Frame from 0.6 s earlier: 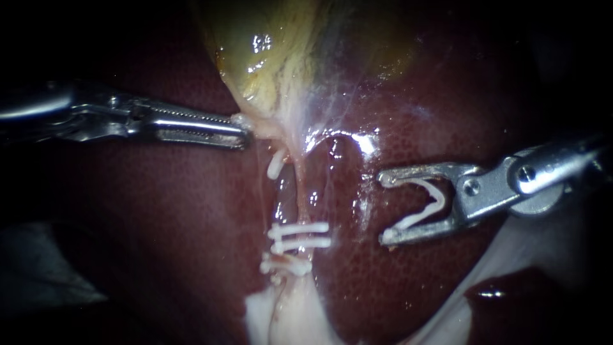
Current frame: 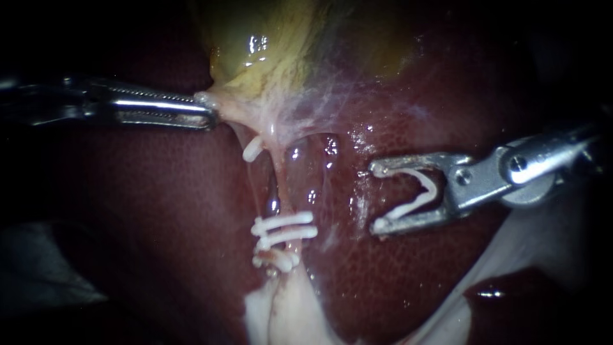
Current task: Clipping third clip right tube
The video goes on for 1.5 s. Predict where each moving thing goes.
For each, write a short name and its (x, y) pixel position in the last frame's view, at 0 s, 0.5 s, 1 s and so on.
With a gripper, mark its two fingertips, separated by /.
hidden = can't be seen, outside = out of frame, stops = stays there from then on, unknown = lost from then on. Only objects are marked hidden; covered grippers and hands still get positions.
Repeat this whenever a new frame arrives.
white surgical clip: (407, 196) (350, 179) (312, 180) (282, 189)
right gripper: (370, 167)/(373, 228) (320, 155)/(313, 204) (282, 161)/(277, 203) (247, 171)/(247, 212)

